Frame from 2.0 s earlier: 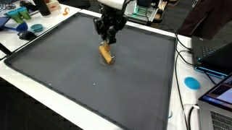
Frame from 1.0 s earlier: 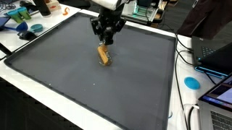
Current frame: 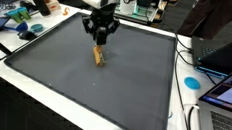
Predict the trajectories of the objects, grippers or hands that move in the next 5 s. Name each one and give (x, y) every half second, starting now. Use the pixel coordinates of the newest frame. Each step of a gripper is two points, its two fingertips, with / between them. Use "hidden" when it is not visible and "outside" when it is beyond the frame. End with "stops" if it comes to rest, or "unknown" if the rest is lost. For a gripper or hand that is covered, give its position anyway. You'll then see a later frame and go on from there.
wooden hand roller: (99, 53) (94, 54) (88, 54) (82, 56) (80, 54) (78, 49) (94, 42) (110, 38) (121, 39) (127, 40) (129, 42)
gripper: (94, 39)/(104, 39) (90, 40)/(100, 40) (83, 40)/(93, 41) (76, 41)/(87, 43) (74, 40)/(85, 42) (71, 32)/(83, 35) (83, 22)/(95, 24) (102, 18)/(114, 18) (112, 20)/(125, 19) (118, 22)/(130, 21) (121, 24)/(133, 23)

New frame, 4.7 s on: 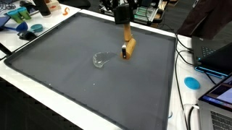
wooden hand roller: (128, 41) (130, 42) (131, 43) (128, 43) (120, 41) (113, 35) (104, 28) (93, 22) (84, 19) (79, 17) (78, 18)
gripper: (119, 22)/(131, 21) (121, 25)/(133, 24) (123, 27)/(135, 27) (120, 26)/(132, 27) (113, 23)/(124, 24) (106, 17)/(117, 19) (98, 9)/(108, 12) (86, 0)/(96, 5) outside/(87, 2) outside/(81, 1) outside/(81, 4)

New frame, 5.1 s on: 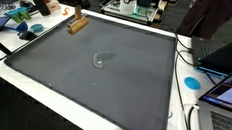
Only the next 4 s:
wooden hand roller: (78, 19) (78, 20) (83, 25) (88, 29) (94, 33) (101, 34) (108, 31) (113, 26) (116, 22)
gripper: outside/(81, 5) (71, 0)/(81, 6) (71, 5)/(82, 10) (77, 12)/(88, 16) (87, 16)/(98, 18) (94, 16)/(106, 18) (101, 11)/(114, 13) (109, 3)/(122, 5) outside

